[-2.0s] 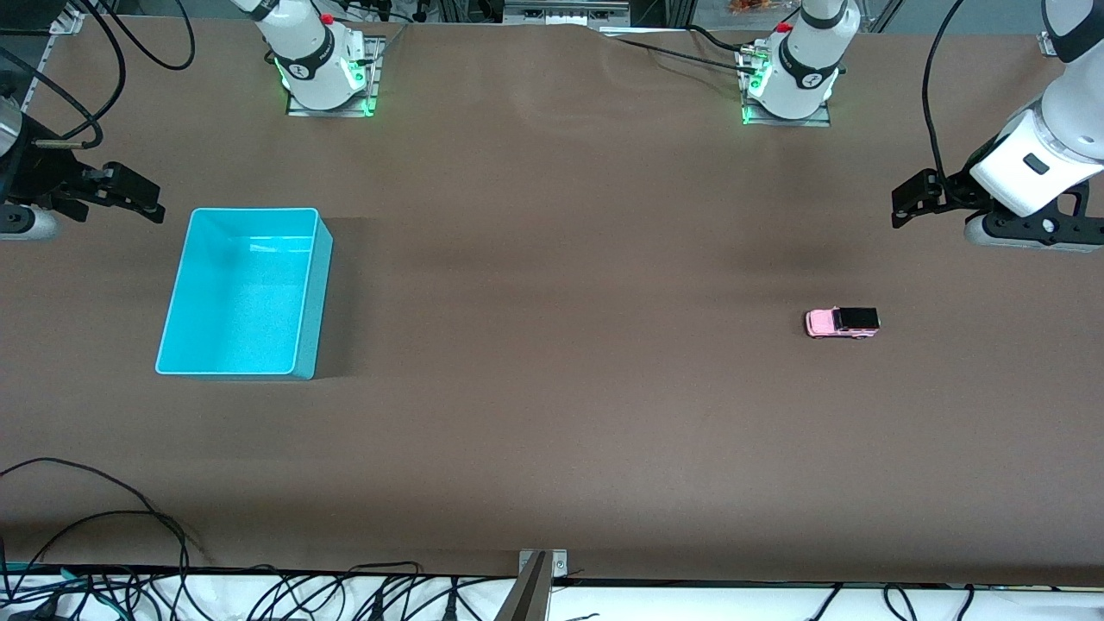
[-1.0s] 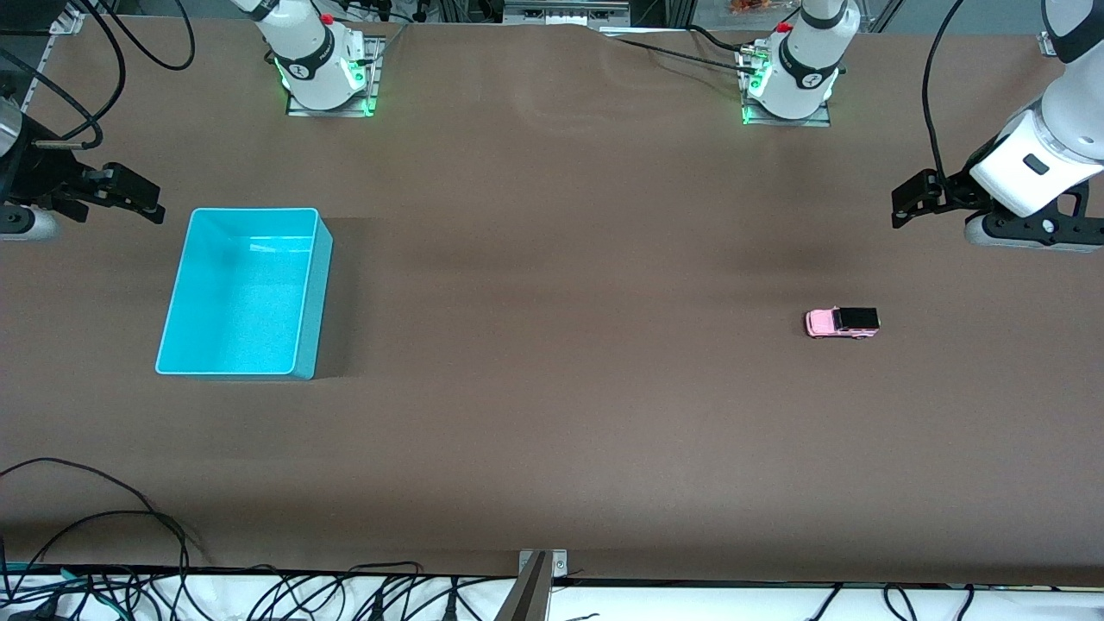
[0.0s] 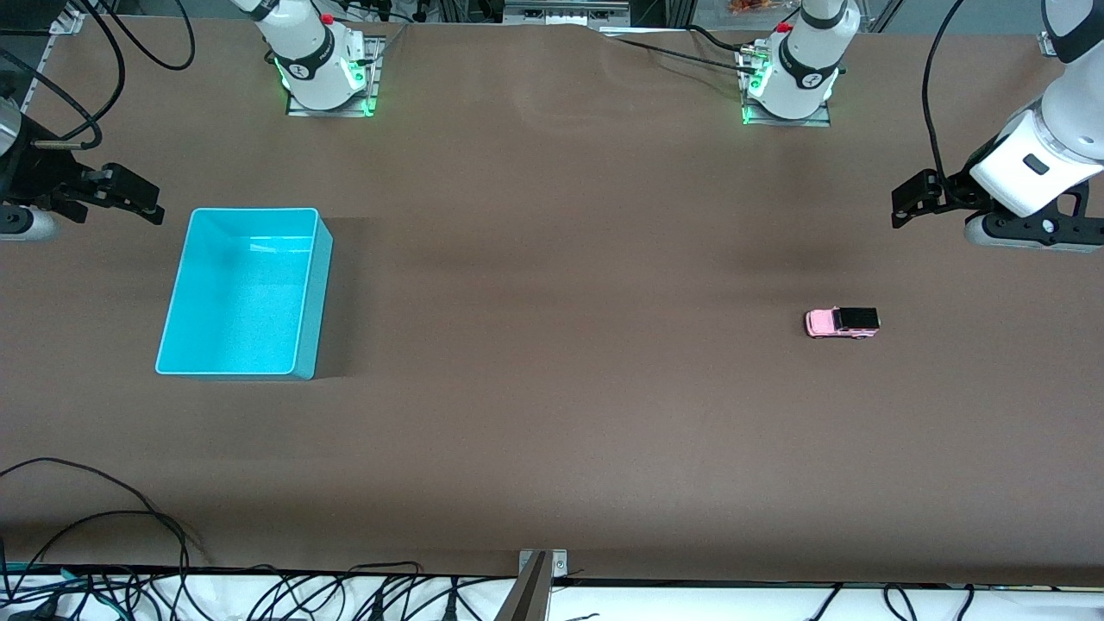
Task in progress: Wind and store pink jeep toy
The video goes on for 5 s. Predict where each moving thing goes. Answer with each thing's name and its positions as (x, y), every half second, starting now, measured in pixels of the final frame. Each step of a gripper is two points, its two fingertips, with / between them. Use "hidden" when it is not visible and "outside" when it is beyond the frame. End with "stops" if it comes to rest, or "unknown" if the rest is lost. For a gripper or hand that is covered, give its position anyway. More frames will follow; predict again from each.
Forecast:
robot's left gripper: (897, 220)/(964, 226) (897, 220)/(964, 226) (898, 220)/(964, 226) (897, 215)/(963, 220) (896, 212)/(963, 224) (905, 213)/(964, 245) (923, 248)/(966, 294) (883, 279)/(910, 326) (876, 279)/(894, 325) (865, 293)/(877, 337) (860, 297)/(872, 340)

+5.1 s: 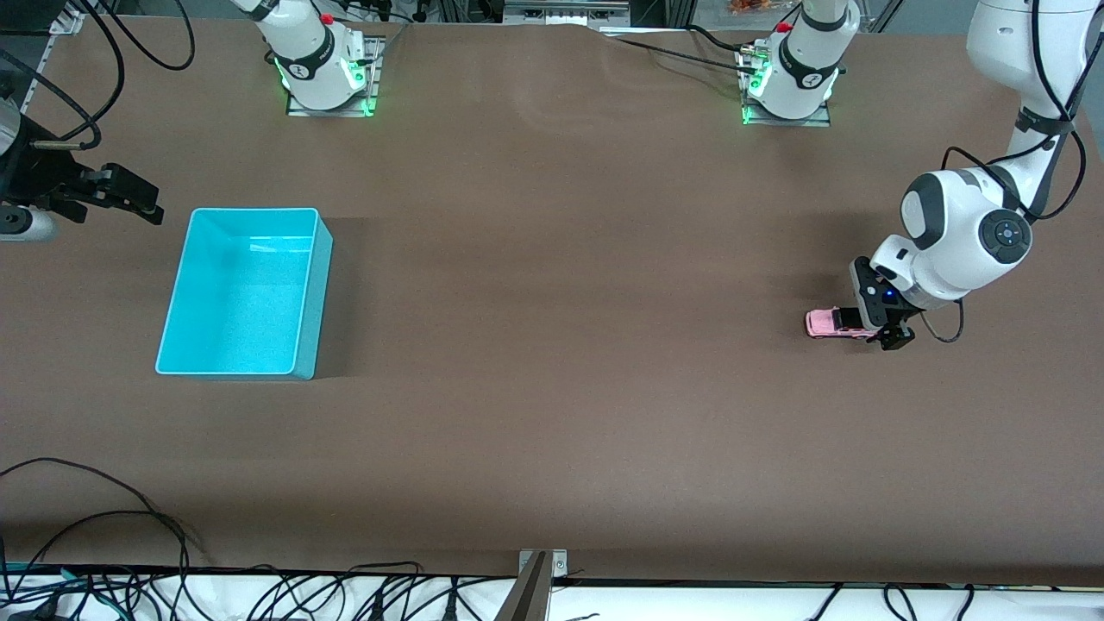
pink toy jeep: (842, 323) (842, 323) (839, 322) (849, 322) (869, 323) (895, 324) (936, 323) (950, 322) (957, 321) (955, 321) (940, 321)
robot's left gripper: (860, 297)/(872, 339) (843, 298)/(854, 339) (839, 310)/(843, 332) (839, 312)/(841, 334) (845, 312)/(848, 335) (901, 312)/(907, 334) (944, 310)/(951, 333) (954, 310)/(961, 333) (961, 310)/(967, 333) (961, 310)/(966, 333) (955, 305)/(961, 348)

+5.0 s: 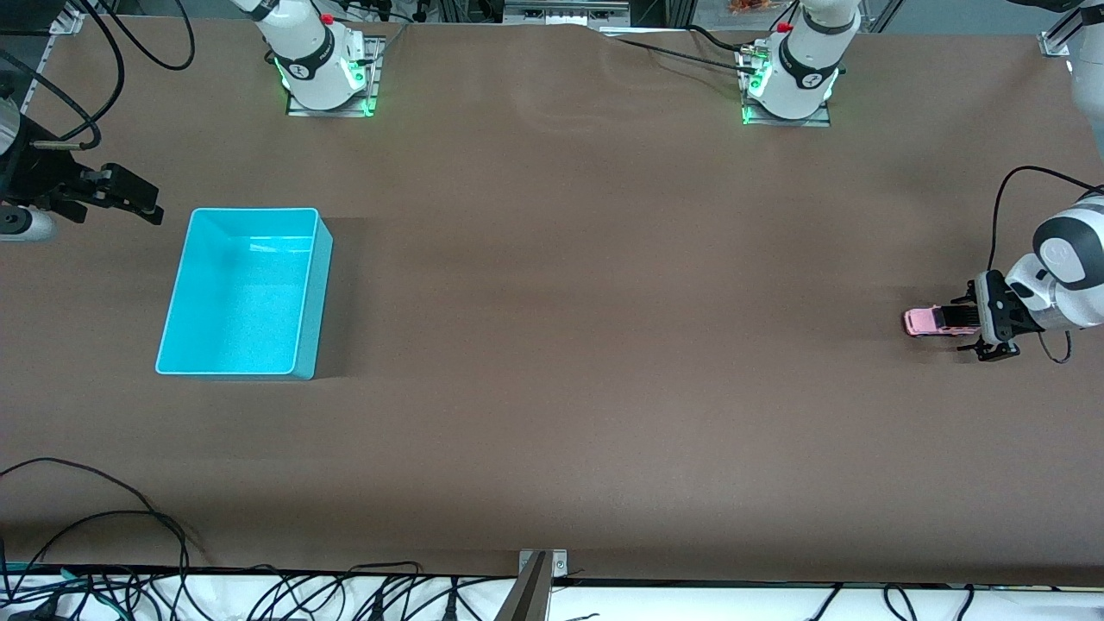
pink toy jeep: (940, 321) (877, 321) (769, 323) (624, 324) (452, 323) (395, 322) (367, 321) (350, 321) stops
robot's left gripper: (955, 305)/(961, 348) (960, 302)/(966, 347) (958, 277)/(966, 327) (953, 253)/(961, 306) (932, 227)/(943, 283) (908, 204)/(929, 260) (886, 182)/(920, 234) (909, 232)/(963, 272) (928, 251)/(986, 287) (920, 241)/(976, 274) (921, 238)/(980, 263)
robot's right gripper: (86, 216)/(156, 217) (86, 216)/(156, 217) (86, 216)/(156, 217) (86, 216)/(156, 218) (86, 216)/(156, 218) (86, 216)/(156, 217) (93, 215)/(163, 216) (145, 258)/(209, 231) (212, 301)/(248, 253) (279, 344)/(295, 293) (322, 348)/(333, 302)

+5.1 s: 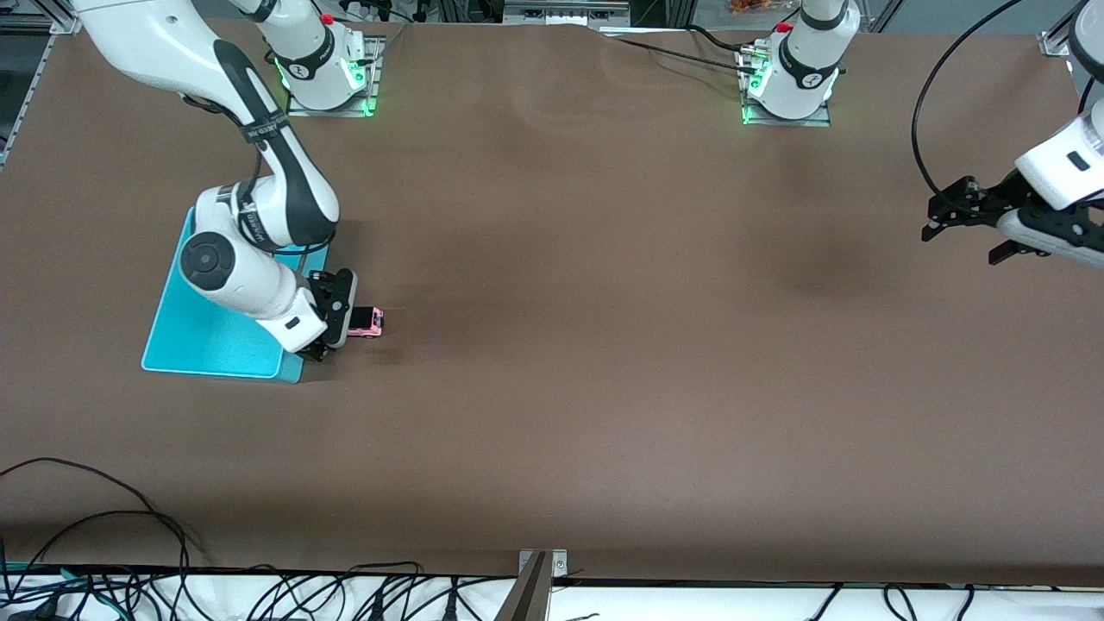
pink toy jeep: (350, 321) (350, 321) (332, 322) (314, 323) (237, 287) (226, 257) (251, 241) (265, 237) (270, 241) stops
robot's left gripper: (927, 236)/(988, 257) (938, 205)/(1001, 222) (923, 187)/(991, 199) (927, 191)/(995, 202) (922, 191)/(990, 202) (934, 190)/(1003, 201) (932, 196)/(1001, 208) (927, 204)/(995, 216) stops
robot's right gripper: (328, 347)/(338, 302) (355, 336)/(361, 296) (354, 336)/(357, 313) (315, 336)/(317, 308) (220, 298)/(223, 268) (226, 270)/(227, 242) (257, 251)/(259, 226) (271, 247)/(273, 224) (269, 257)/(273, 218) (227, 286)/(238, 238) (148, 290)/(195, 249)

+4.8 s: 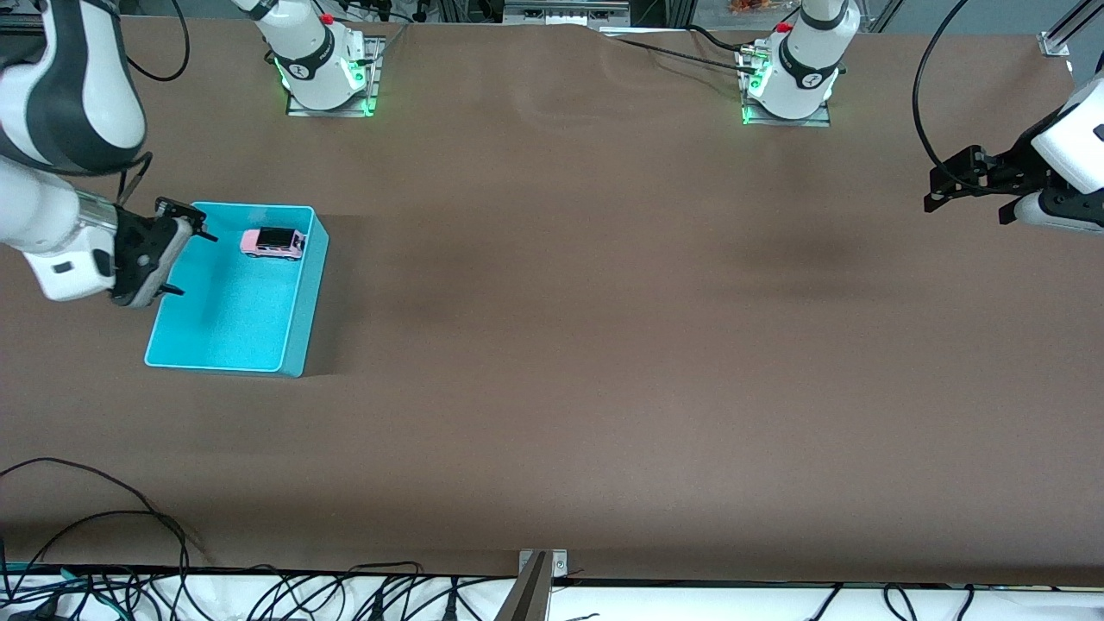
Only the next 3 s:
robot's right gripper: (179, 288)/(210, 240) (113, 278)/(174, 258) (48, 261)/(121, 256) (44, 196)/(118, 192) (57, 184)/(129, 180) (58, 210)/(129, 206) (56, 210)/(128, 206)

